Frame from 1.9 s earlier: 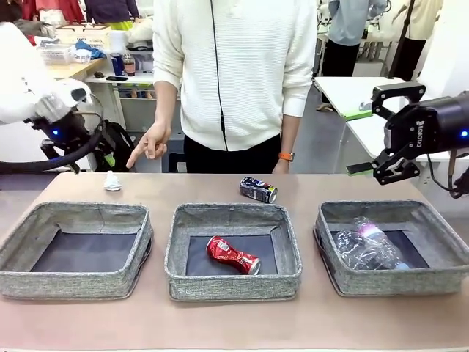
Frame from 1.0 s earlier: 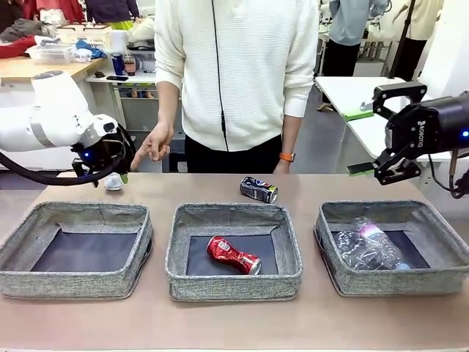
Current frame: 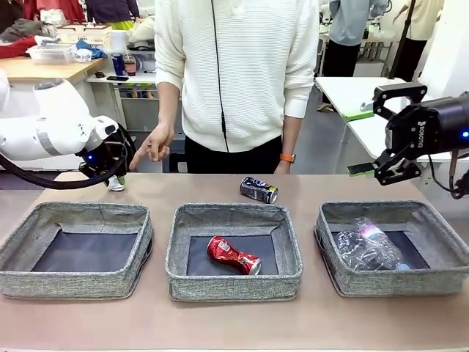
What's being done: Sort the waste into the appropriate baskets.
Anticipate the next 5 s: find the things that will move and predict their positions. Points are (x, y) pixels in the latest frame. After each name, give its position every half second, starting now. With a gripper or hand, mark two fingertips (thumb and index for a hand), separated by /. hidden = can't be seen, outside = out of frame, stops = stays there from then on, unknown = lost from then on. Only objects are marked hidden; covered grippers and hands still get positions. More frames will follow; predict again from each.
crumpled white tissue: (116, 183) (116, 183) (101, 163) (81, 139) (69, 150) (86, 158) (163, 103) (213, 47) (230, 36) (240, 35) (243, 35)
hand on the left: (155, 159)/(130, 169) (156, 159)/(132, 169) (167, 159)/(154, 167) (180, 158)/(181, 164) (182, 175)/(177, 184) (171, 176)/(167, 185) (174, 176)/(170, 185) (188, 175)/(184, 185) stops
hand on the right: (273, 177)/(276, 187) (273, 177)/(276, 187) (271, 177)/(274, 186) (268, 176)/(271, 186) (261, 176)/(263, 185) (259, 175)/(262, 184) (263, 176)/(266, 185) (276, 174)/(279, 184) (277, 174)/(280, 184) (275, 175)/(278, 185) (272, 175)/(275, 185)
robot's left gripper: (116, 184)/(112, 184) (115, 185)/(113, 185) (107, 185)/(106, 185) (89, 143)/(88, 144) (63, 154)/(62, 154) (74, 161)/(73, 161) (168, 108)/(166, 109) (213, 48)/(211, 48) (240, 42)/(238, 42) stops

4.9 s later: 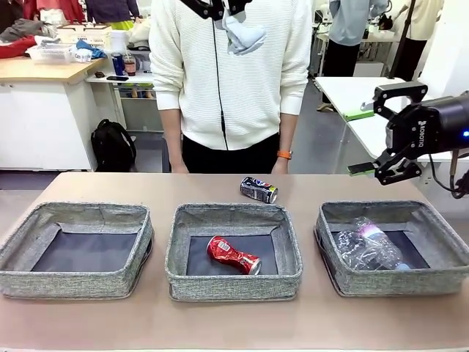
crumpled white tissue: (243, 35) (243, 35) (243, 35) (243, 35) (243, 35) (221, 54) (128, 134) (92, 179) (87, 210) (109, 229) (123, 240)
hand on the left: (188, 175)/(183, 185) (188, 175)/(184, 185) (196, 155)/(198, 161) (151, 161)/(115, 170) (144, 164)/(107, 174) (144, 164)/(108, 175) (144, 165)/(108, 176) (146, 165)/(110, 176) (147, 165)/(112, 177) (147, 165)/(112, 176) (152, 166)/(122, 177)
robot's left gripper: (243, 44)/(241, 44) (243, 44)/(241, 44) (243, 44)/(241, 44) (243, 44)/(241, 44) (243, 44)/(241, 44) (223, 61)/(221, 62) (120, 143)/(119, 143) (84, 196)/(83, 197) (79, 204)/(64, 209) (88, 193)/(48, 207) (91, 189)/(45, 205)

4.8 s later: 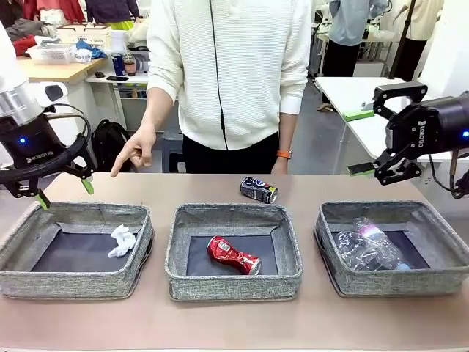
hand on the left: (147, 164)/(112, 176) (160, 169)/(137, 179) (172, 173)/(162, 183) (174, 175)/(169, 184) (176, 175)/(171, 184) (187, 175)/(182, 184) (190, 175)/(185, 184) stops
hand on the right: (271, 175)/(274, 184) (265, 174)/(268, 183) (259, 174)/(262, 183) (256, 174)/(259, 183) (258, 175)/(262, 183) (266, 175)/(269, 183) (261, 153)/(265, 165) (248, 140)/(259, 160) (240, 137)/(256, 162) stops
robot's left gripper: (88, 193)/(49, 207) (104, 182)/(59, 202) (111, 106)/(91, 156) (71, 81)/(77, 141) stops
robot's right gripper: (349, 170)/(344, 119) (349, 170)/(344, 119) (349, 170)/(344, 119) (349, 170)/(344, 119) (349, 170)/(344, 119) (349, 170)/(344, 119) (349, 170)/(344, 119) (349, 170)/(344, 119) (348, 172)/(342, 122) (308, 172)/(276, 153) (308, 154)/(274, 155)

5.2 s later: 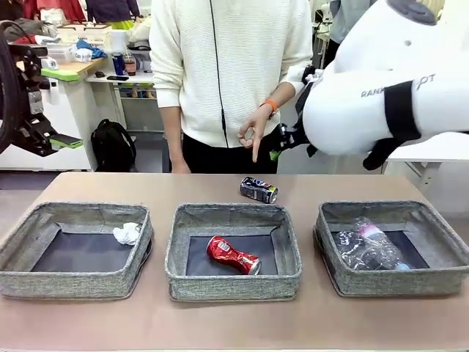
black Pepsi can: (259, 190) (259, 190) (259, 190) (259, 190) (259, 190) (259, 191) (258, 192) (258, 192) (289, 169) (295, 152) (292, 126)
hand on the left: (191, 175)/(185, 184) (190, 175)/(185, 184) (191, 175)/(186, 184) (193, 175)/(188, 184) (192, 175)/(187, 184) (192, 175)/(187, 184) (192, 175)/(187, 184) (192, 175)/(187, 184) (189, 175)/(184, 184) (182, 175)/(177, 184) (179, 175)/(174, 184)
hand on the right: (240, 136)/(254, 161) (240, 136)/(255, 161) (240, 137)/(255, 161) (241, 137)/(256, 161) (241, 137)/(256, 161) (241, 137)/(256, 161) (241, 137)/(256, 161) (241, 137)/(256, 161) (243, 135)/(245, 155) (263, 168)/(266, 179) (266, 175)/(269, 183)
robot's right gripper: (307, 154)/(273, 155) (280, 169)/(252, 174) (268, 174)/(243, 181) (264, 180)/(240, 186) (262, 183)/(239, 188) (253, 187)/(247, 189) (252, 189)/(248, 190) (256, 187)/(245, 190) (280, 168)/(268, 173) (301, 146)/(283, 149) (298, 150)/(280, 152)

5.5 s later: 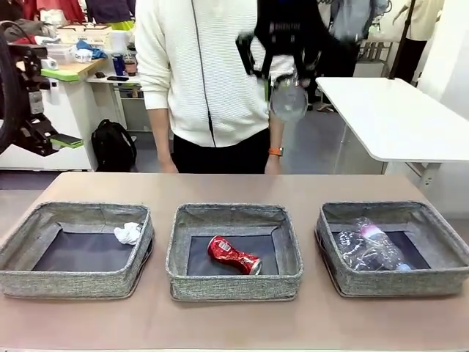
black Pepsi can: (288, 98) (263, 74) (238, 50) (232, 35) (233, 36) (234, 36) (234, 36) (234, 36) (234, 36) (232, 88) (239, 171)
hand on the left: (178, 175)/(174, 184) (185, 175)/(181, 184) (192, 175)/(188, 184) (195, 175)/(191, 184) (195, 175)/(190, 184) (194, 175)/(189, 184) stops
hand on the right: (265, 175)/(268, 183) (269, 175)/(272, 184) (272, 176)/(276, 185) (274, 176)/(277, 186) (273, 176)/(276, 186) (261, 172)/(267, 186) (243, 165)/(253, 186) (224, 158)/(239, 186) stops
robot's right gripper: (295, 98)/(270, 96) (253, 68)/(228, 65) (243, 59)/(218, 55) (251, 46)/(225, 42) (250, 48)/(225, 44) (250, 48)/(225, 44) (250, 48)/(225, 44) (250, 48)/(225, 44) (250, 48)/(225, 44) (242, 83)/(218, 81) (241, 189)/(221, 187)

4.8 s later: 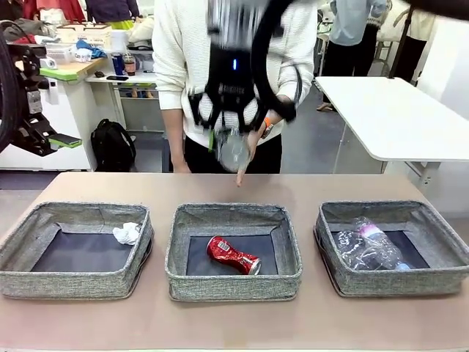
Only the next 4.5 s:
black Pepsi can: (232, 149) (248, 204) (251, 216) (266, 249) (267, 257) stops
crushed red can: (234, 256) (234, 256) (234, 256) (220, 263) (217, 265) stops
hand on the left: (191, 175)/(186, 184) (191, 175)/(186, 184) (191, 175)/(186, 184) (191, 175)/(186, 184) (186, 176)/(182, 184) (180, 176)/(176, 185) (172, 175)/(167, 184) (173, 175)/(168, 184) (181, 175)/(176, 184) (189, 175)/(184, 184)
hand on the right: (223, 156)/(239, 186) (224, 157)/(239, 186) (224, 158)/(240, 187) (225, 158)/(240, 189) (233, 149)/(245, 175) (245, 147)/(254, 166) (264, 174)/(268, 183) (260, 174)/(264, 183) (263, 176)/(267, 185) (269, 176)/(272, 186)
robot's right gripper: (236, 150)/(214, 147) (252, 211)/(233, 209) (263, 205)/(222, 200) (263, 204)/(226, 198) (264, 202)/(223, 194) (235, 154)/(191, 116) (314, 164)/(290, 108) (333, 150)/(328, 92) (332, 156)/(325, 99) (333, 156)/(326, 99)

